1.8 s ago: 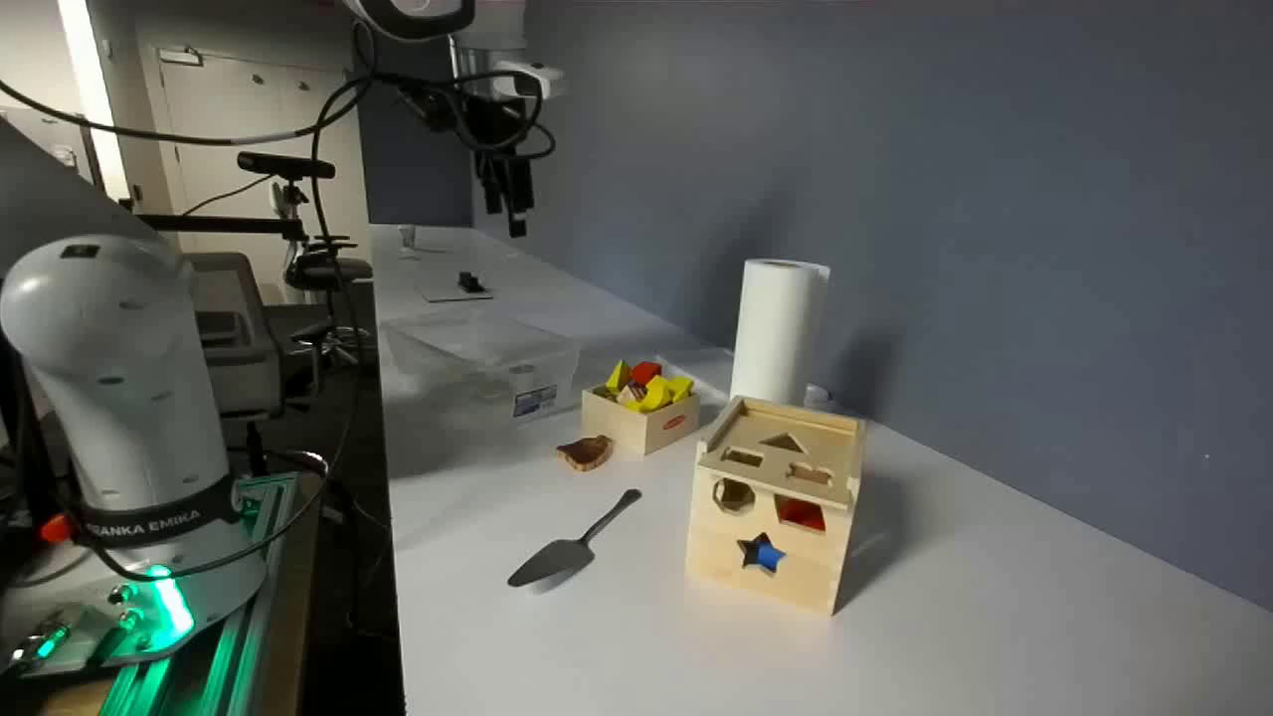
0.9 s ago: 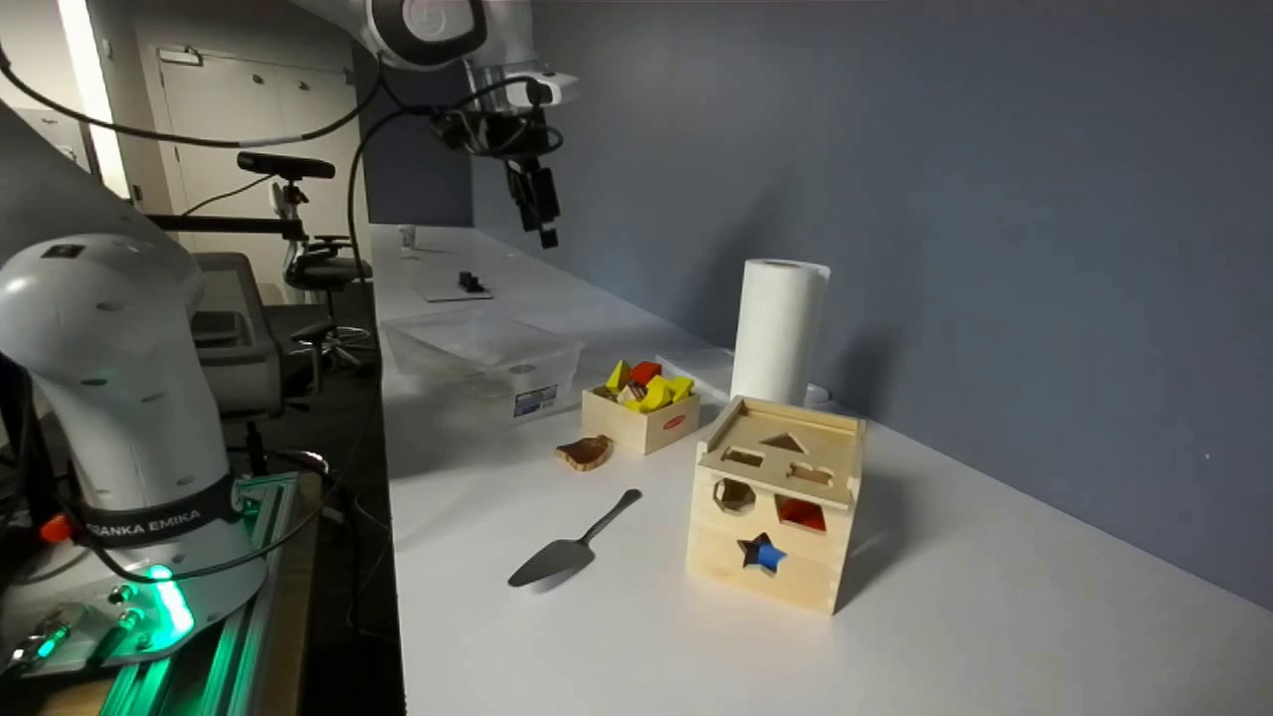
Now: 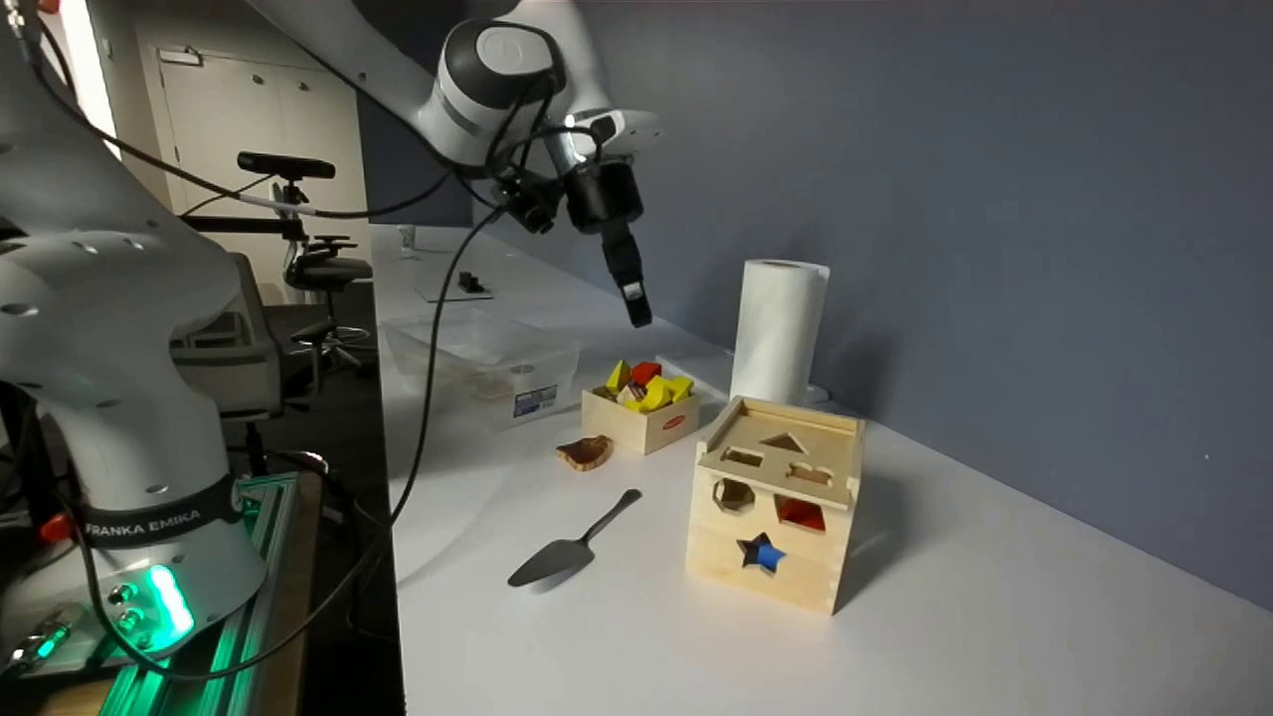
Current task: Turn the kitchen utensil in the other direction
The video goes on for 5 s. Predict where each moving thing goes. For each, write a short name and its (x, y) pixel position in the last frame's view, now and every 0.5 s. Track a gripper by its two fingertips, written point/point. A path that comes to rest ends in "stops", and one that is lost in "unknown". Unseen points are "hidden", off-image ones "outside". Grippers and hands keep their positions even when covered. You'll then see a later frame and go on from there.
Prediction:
gripper: (645, 319)/(646, 323) (608, 394)/(595, 385) (602, 410)/(585, 395) (603, 431)/(574, 405) (601, 446)/(566, 417) (600, 455)/(563, 427) (602, 483)/(561, 455) (603, 502)/(559, 471) (625, 510)/(576, 479) (634, 527)/(583, 497) (624, 530)/(598, 516)

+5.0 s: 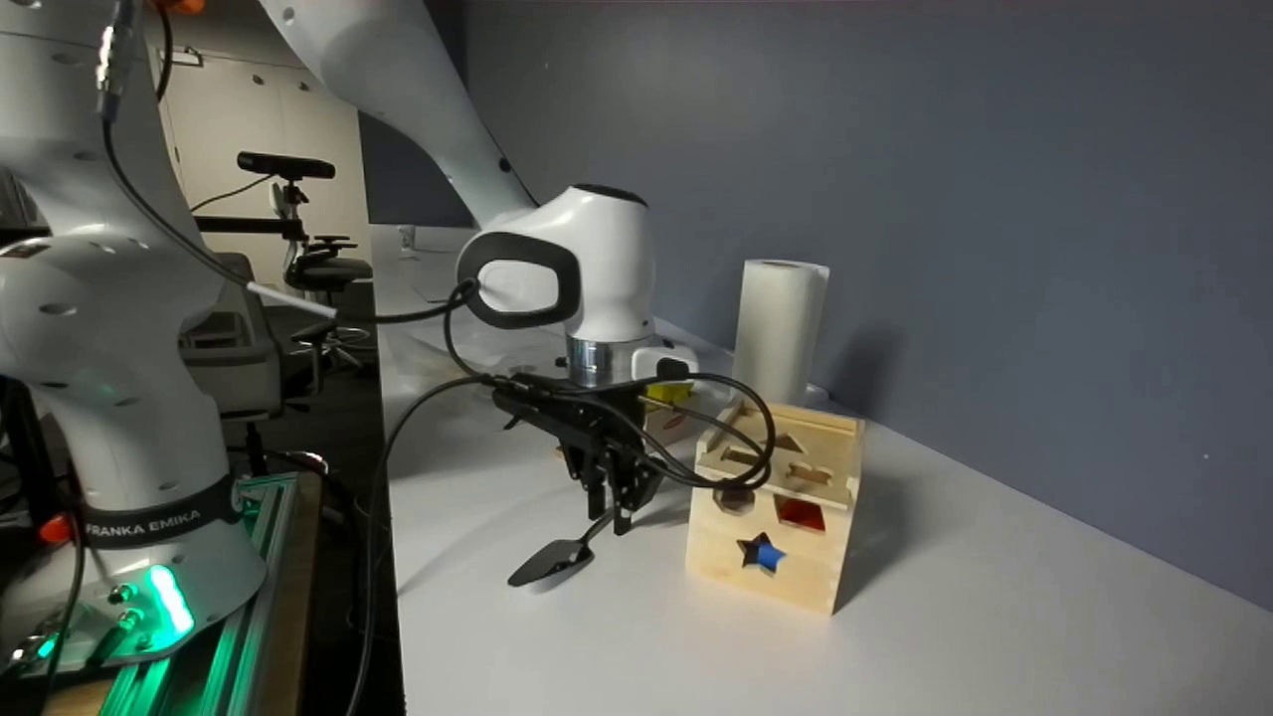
metal cake server: (571, 543) (550, 519) (524, 466) (496, 397) (473, 338) (494, 349) (513, 361) (527, 381) (540, 402) (543, 417) (550, 423)
gripper: (624, 530)/(598, 516) (605, 519)/(599, 516) (544, 412)/(537, 410) (487, 331)/(480, 330) (484, 326)/(477, 324) (509, 330)/(502, 331) (515, 361)/(509, 362) (540, 392)/(535, 394) (529, 400)/(524, 402) (506, 418)/(504, 421) (504, 426)/(503, 429)

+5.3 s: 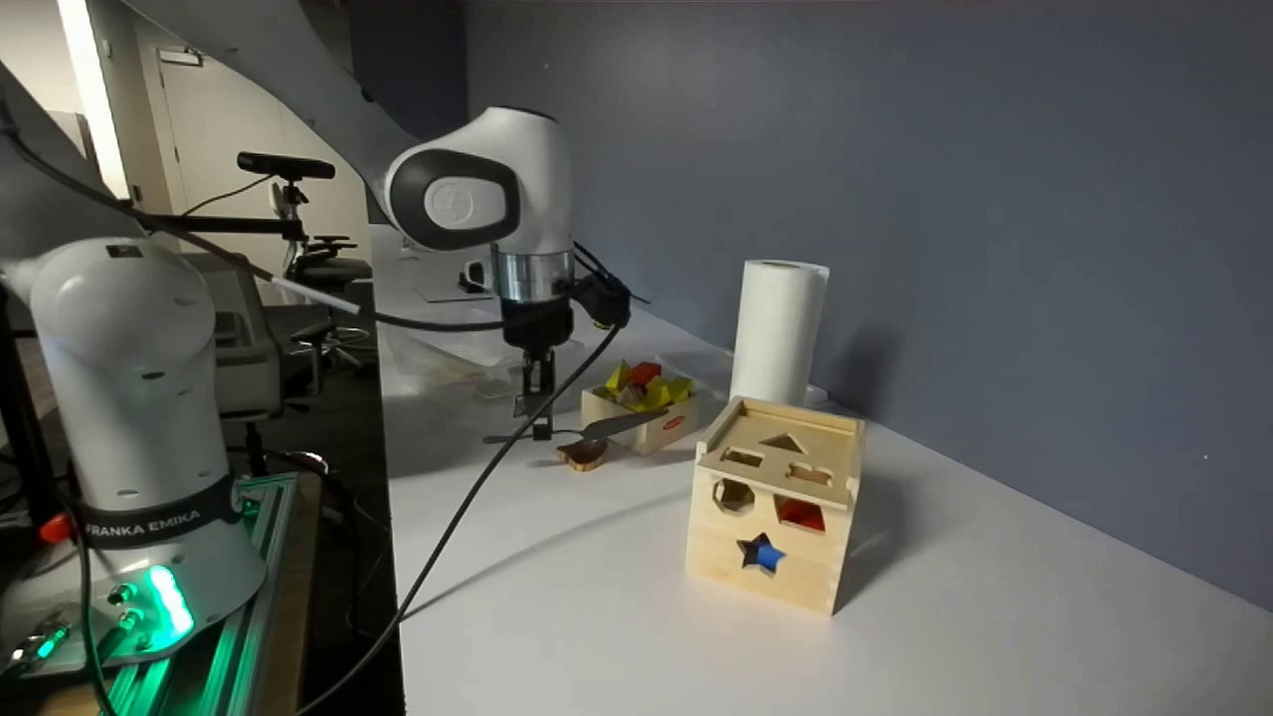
metal cake server: (583, 430) (588, 454) (587, 471) (579, 476) stops
gripper: (546, 434)/(545, 437) (561, 461)/(561, 464) (551, 478)/(551, 481) (543, 481)/(543, 485) (542, 487)/(543, 490) (540, 462)/(539, 477) (569, 373)/(546, 392) (605, 318)/(556, 329) (594, 313)/(520, 313) (554, 313)/(473, 300) (538, 287)/(465, 271)

